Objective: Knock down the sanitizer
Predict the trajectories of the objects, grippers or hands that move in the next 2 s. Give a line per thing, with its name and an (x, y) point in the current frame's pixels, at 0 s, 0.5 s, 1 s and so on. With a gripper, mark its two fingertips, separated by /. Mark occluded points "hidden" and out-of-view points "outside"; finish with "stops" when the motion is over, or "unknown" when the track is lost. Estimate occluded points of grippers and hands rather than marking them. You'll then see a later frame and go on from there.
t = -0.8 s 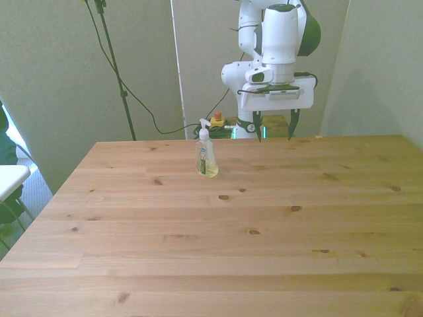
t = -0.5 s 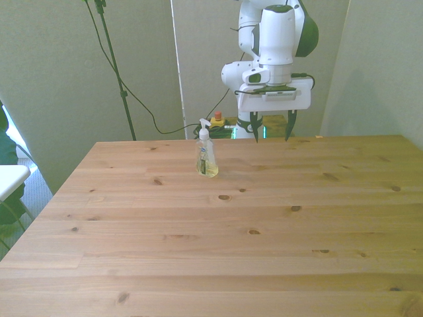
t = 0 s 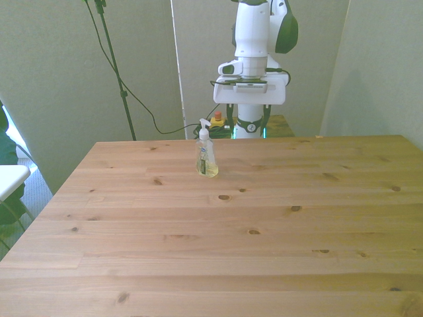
clear sanitizer pump bottle: (206, 155) (205, 155) (204, 156) (204, 157) (192, 188)
robot gripper: (233, 135)/(261, 135) (224, 137)/(243, 138) (215, 140)/(226, 140) (206, 143)/(208, 143) (182, 160)/(185, 160)

